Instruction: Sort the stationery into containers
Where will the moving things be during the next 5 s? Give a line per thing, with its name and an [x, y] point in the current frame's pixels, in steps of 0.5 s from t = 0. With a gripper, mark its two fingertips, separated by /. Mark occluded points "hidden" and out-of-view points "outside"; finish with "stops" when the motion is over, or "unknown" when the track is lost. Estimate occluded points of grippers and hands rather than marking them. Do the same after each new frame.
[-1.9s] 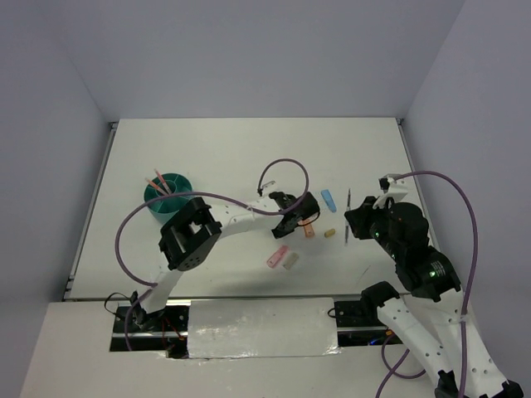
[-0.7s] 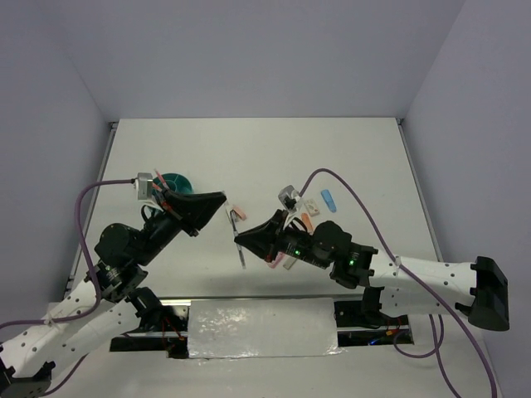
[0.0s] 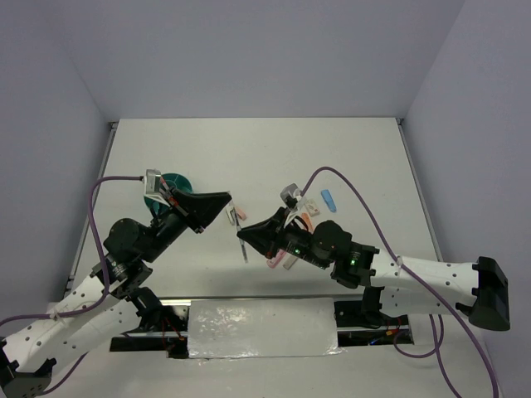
blue and clear pen: [241, 235] [240, 230] [238, 224] [237, 218] [239, 217] [237, 213] [236, 209] [232, 213] [229, 216] stops
robot's left gripper: [229, 194]/[229, 194] [232, 195]/[232, 195] [231, 193]/[231, 193] [223, 186]/[223, 186] [225, 186]/[225, 186] [228, 190]/[228, 190] [236, 193]/[240, 196] [238, 198]/[239, 199] [235, 204]/[236, 206] [220, 188]/[235, 204] [225, 185]/[232, 191]
robot's right gripper: [238, 231]/[239, 230] [239, 230]/[240, 229] [240, 223]/[241, 222] [235, 212]/[236, 211] [237, 212]/[238, 211] [235, 210]/[236, 209] [234, 206]/[235, 205] [230, 211]/[235, 204] [223, 218]/[223, 217] stops

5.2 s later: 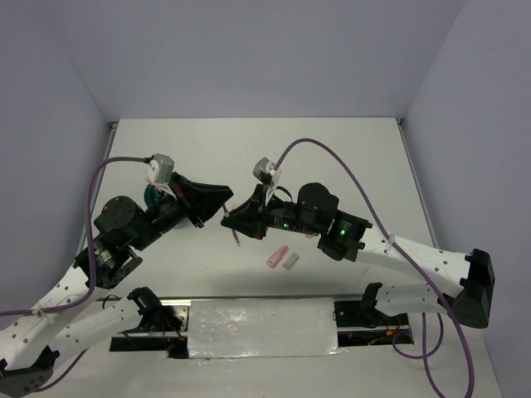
blue and clear pen: [229, 218] [233, 217] [236, 215] [235, 205] [227, 217] [165, 180] [163, 181] [163, 183] [163, 183] [162, 182] hidden
robot's left gripper: [230, 188]/[232, 190] [231, 183]/[232, 185] [237, 187]/[239, 188] [237, 186]/[239, 188] [224, 191]/[227, 191] [147, 154]/[150, 152] [140, 155]/[142, 154] [137, 176]/[161, 160] [147, 184]/[178, 174] [147, 207]/[177, 201] [192, 207]/[215, 203]
robot's right gripper: [221, 220]/[222, 218] [223, 210]/[224, 207] [229, 215]/[231, 212] [231, 209]/[232, 206] [233, 205]/[248, 177] [274, 221]/[292, 195] [274, 228]/[291, 201] [262, 225]/[279, 202] [227, 224]/[247, 209] [229, 220]/[240, 212] [236, 231]/[243, 222]

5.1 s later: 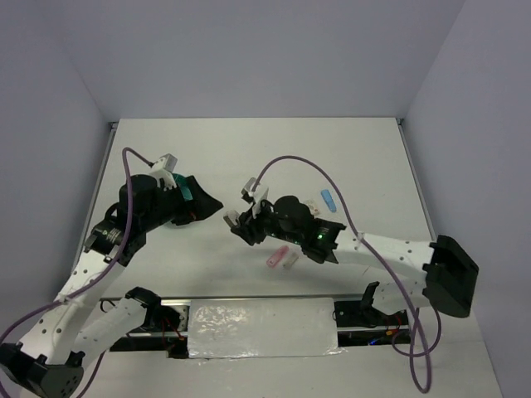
small pink stapler: [233, 219] [232, 217] [213, 198] [190, 175] [173, 158] hidden hidden [155, 151] [150, 159] [155, 162] [156, 166]
robot's left gripper: [199, 208]/[220, 203] [220, 207]/[233, 203] [224, 208]/[230, 206] [192, 172]/[201, 169] [156, 152]/[164, 144] [154, 154]/[160, 146] [159, 159]/[165, 151] [143, 125]/[151, 122] [146, 148]/[153, 149] [149, 159]/[155, 160] [148, 163]/[155, 164]
robot's right gripper: [232, 228]/[239, 218] [228, 226]/[236, 214] [227, 221]/[235, 210] [234, 217]/[257, 196] [259, 218]/[284, 201] [258, 234]/[280, 214] [258, 237]/[279, 216] [260, 242]/[280, 220] [262, 251]/[276, 225] [265, 253]/[279, 226] [264, 255]/[277, 228]

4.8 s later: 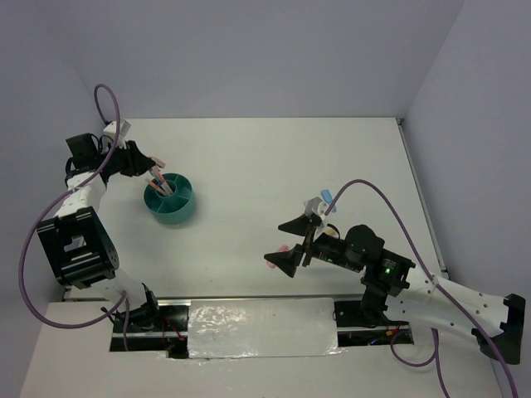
small pink stapler: [155, 164] [156, 169] [161, 175] [164, 180] stops
grey-beige eraser: hidden hidden hidden hidden [290, 260] [290, 260] [290, 260] [290, 260] [244, 237] [202, 193] [183, 181]
robot's left gripper: [147, 160]/[154, 161] [149, 165]/[155, 167] [147, 167]/[155, 169] [138, 166]/[159, 168] [85, 157]/[114, 143] [150, 210]/[173, 205] [155, 209]/[176, 203] [141, 203]/[165, 196] [127, 207]/[153, 197] stops
robot's right gripper: [264, 254]/[277, 227] [265, 255]/[278, 227] [266, 255]/[278, 228] [265, 254]/[278, 227] [270, 226]/[297, 224] [284, 241]/[302, 247] [292, 254]/[305, 260] [293, 255]/[299, 257] [262, 246]/[269, 245] [187, 172]/[192, 169] [174, 177]/[178, 174]

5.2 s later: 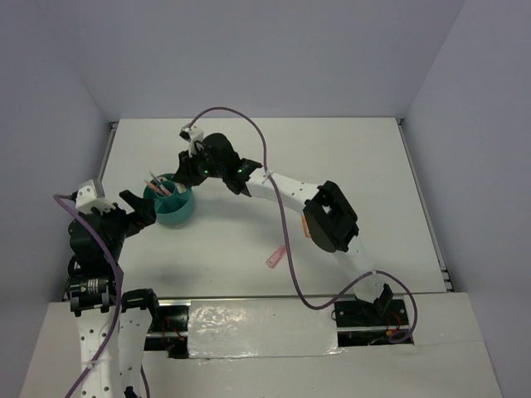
small yellow eraser: hidden hidden hidden [329, 233] [329, 233] [329, 233] [329, 233] hidden hidden hidden [184, 191]
robot's left gripper: [124, 209]/[151, 198] [124, 209]/[151, 198] [125, 209]/[151, 198] [129, 209]/[155, 199] [137, 208]/[163, 200] [138, 208]/[164, 200] [138, 208]/[164, 200] [135, 208]/[161, 200] stops
robot's right gripper: [174, 178]/[178, 175] [174, 175]/[178, 172] [177, 181]/[186, 174] [283, 164]/[306, 163] [328, 221]/[346, 230] [327, 220]/[341, 230] [327, 230]/[333, 235] [286, 216]/[289, 217] [193, 167]/[196, 166] [187, 178]/[191, 176] [177, 181]/[183, 178]

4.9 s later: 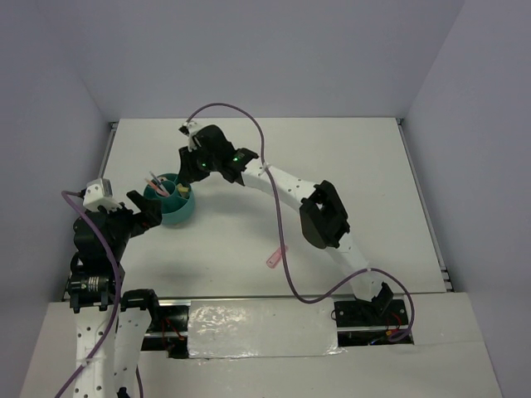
small white staple box: hidden hidden hidden hidden [311, 207] [302, 206] [248, 203] [235, 216] hidden hidden [220, 216]
robot's left gripper: [132, 209]/[159, 200] [132, 210]/[159, 200] [134, 209]/[161, 200] [142, 209]/[169, 201] [143, 209]/[169, 201] [144, 209]/[170, 201] [185, 200]/[205, 196] [215, 203]/[231, 203] [228, 210]/[237, 210] [230, 209]/[233, 209] [228, 209]/[231, 209]
robot's right gripper: [178, 179]/[183, 176] [193, 185]/[204, 181] [272, 211]/[291, 211] [302, 201]/[316, 201] [305, 202]/[317, 200] [304, 205]/[313, 204] [243, 200]/[250, 195] [230, 217]/[236, 210] [226, 224]/[232, 215] [225, 220]/[231, 212] [221, 222]/[231, 208]

